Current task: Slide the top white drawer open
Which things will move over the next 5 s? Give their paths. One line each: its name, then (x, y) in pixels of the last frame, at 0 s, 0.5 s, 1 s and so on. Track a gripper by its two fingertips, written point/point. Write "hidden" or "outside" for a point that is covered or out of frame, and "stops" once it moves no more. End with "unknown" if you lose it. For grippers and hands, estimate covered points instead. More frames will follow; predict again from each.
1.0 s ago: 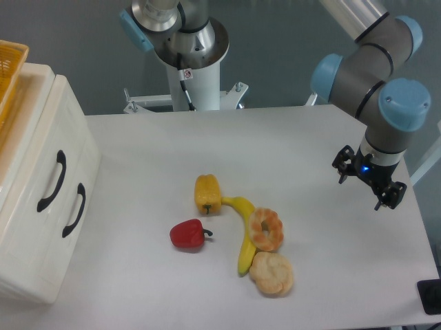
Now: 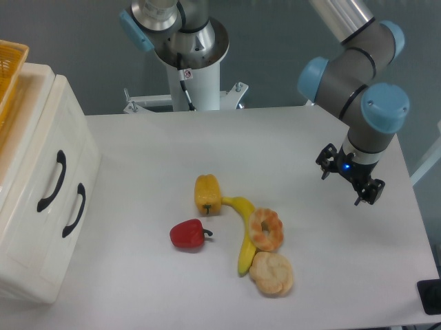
gripper: (355, 201)/(325, 177) (339, 207)/(303, 190) (286, 210)/(246, 201) (221, 199)/(181, 187) (175, 198)/(133, 185) (151, 197)/(108, 184) (113, 196)/(70, 182) (104, 194)/(60, 180) (100, 195)/(57, 181) (95, 195)/(53, 181) (96, 196)/(54, 181)

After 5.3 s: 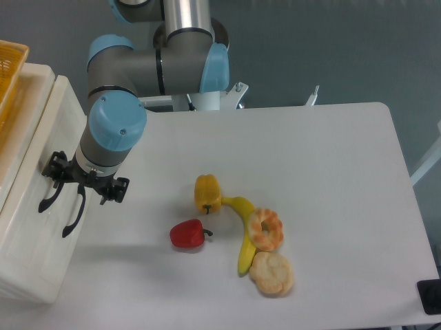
top white drawer: (37, 178) (39, 179) (42, 180) (46, 182) (53, 183) (60, 184) (68, 186) (73, 187) stops
gripper: (102, 201)/(59, 186) (104, 201)/(62, 186) (115, 203)/(73, 188) (130, 205)/(88, 192) (145, 205)/(103, 194) (158, 206)/(115, 195) (175, 206)/(134, 196) (188, 206)/(147, 196) (187, 203)/(146, 193) (194, 202)/(154, 193) (235, 215)/(192, 203)

